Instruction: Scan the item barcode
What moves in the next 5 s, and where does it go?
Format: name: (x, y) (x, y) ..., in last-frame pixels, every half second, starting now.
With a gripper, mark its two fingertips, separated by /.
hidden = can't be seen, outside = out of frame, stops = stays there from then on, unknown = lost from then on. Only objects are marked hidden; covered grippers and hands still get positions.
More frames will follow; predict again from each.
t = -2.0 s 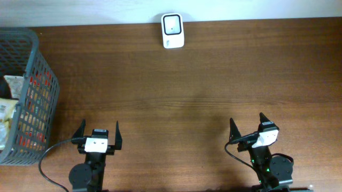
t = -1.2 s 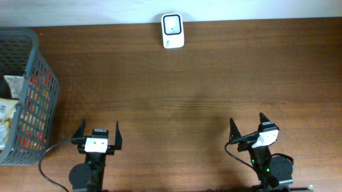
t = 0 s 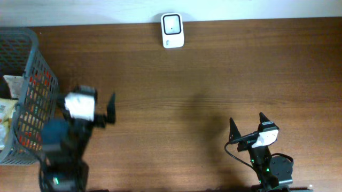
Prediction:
pale yellow snack bag: (4, 121) (4, 121) (4, 121) (4, 121) (4, 121) (5, 116) (6, 111) (15, 37) (185, 96) (188, 101) (188, 101)
robot's left gripper: (80, 87)/(113, 94) (17, 38)/(56, 32) outside/(1, 102) outside/(14, 104) outside/(18, 114) outside/(6, 129) outside (2, 48)/(2, 48) (174, 105)/(174, 105) (74, 28)/(105, 26) outside/(10, 86)

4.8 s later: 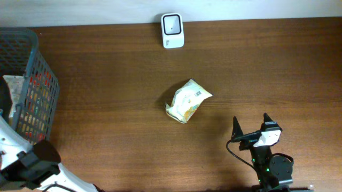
white tube with gold cap: (15, 97) (15, 97) (9, 78) (65, 56) (124, 76) (136, 93) stops
orange spaghetti packet: (35, 112) (35, 112) (35, 112) hidden (47, 108) (47, 108) hidden hidden (33, 112) (33, 112) (26, 107)
small teal tissue pack: (1, 115) hidden hidden (6, 124) (6, 124) (6, 124) hidden hidden hidden hidden hidden
robot's left gripper: outside (2, 104)/(24, 99) (6, 93)/(6, 93) (102, 54)/(102, 54) (128, 94)/(136, 99) (67, 83)/(96, 78) (36, 84)/(69, 82) (2, 30)/(44, 30) outside/(8, 99) (13, 120)/(37, 113) (30, 114)/(35, 112)

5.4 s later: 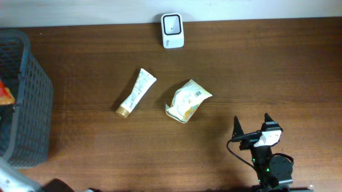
white tube with gold cap: (136, 93) (136, 93) (142, 96) (150, 100) (158, 104) stops
orange spaghetti packet: (2, 91) (111, 88) (123, 98) (131, 102) (139, 105) stops
robot's left gripper: outside (109, 86)/(113, 86) (138, 99)/(142, 100) outside/(43, 20) outside outside/(8, 117) outside outside/(1, 102) outside/(2, 112) outside (76, 50)/(80, 51)

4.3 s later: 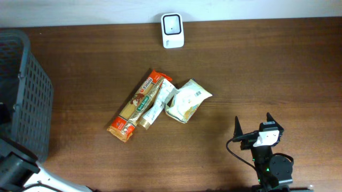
small teal tissue pack: hidden hidden (119, 81) (121, 98) stops
robot's left gripper: outside/(2, 113) outside (116, 82)/(119, 83) (111, 93)/(131, 96) (53, 65)/(86, 63) (43, 68)/(77, 63) (43, 68)/(77, 64) (26, 57)/(63, 57) (8, 62)/(43, 60) stops
robot's right gripper: (237, 117)/(266, 113) (237, 117)/(266, 113) (238, 117)/(266, 113) (238, 117)/(266, 113) (238, 117)/(266, 113) (238, 117)/(266, 113) (238, 117)/(266, 113) (238, 117)/(266, 113) (235, 116)/(264, 110) (220, 105)/(244, 92) (193, 99)/(206, 103)

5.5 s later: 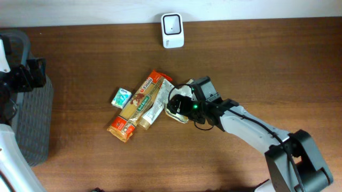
pale yellow snack bag: (187, 101) (189, 103) (199, 102) (204, 101) (211, 95) (219, 89) (214, 89) (218, 78) (216, 46) (191, 14) (182, 7)
robot's right gripper: (169, 107)/(188, 114) (185, 111)/(188, 112) (202, 81)/(208, 80) (187, 103)/(206, 98) (188, 99)/(199, 96) (210, 95)/(226, 94) (217, 87)/(235, 87) (215, 80)/(215, 80) (239, 56)/(239, 56) (190, 2)/(190, 2) (179, 4)/(179, 4)

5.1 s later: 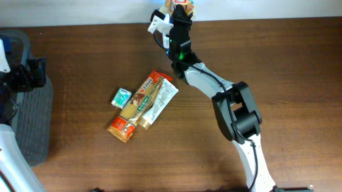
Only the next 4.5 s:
pale yellow snack bag: (181, 6) (185, 7) (230, 54) (247, 86) (269, 91) stops
white tube with gold cap: (158, 104) (158, 104) (158, 104) (158, 104) (158, 104) (158, 104) (160, 104) (172, 103) (184, 103) (193, 102)
robot's right gripper: (179, 7)/(179, 7) (185, 7)/(185, 7) (263, 49)/(263, 49) (266, 85)/(266, 86) (270, 52)/(292, 65) (175, 73)/(198, 74) (153, 99)/(171, 102) (163, 103)/(167, 103) (191, 80)/(206, 79) (199, 81)/(204, 80)

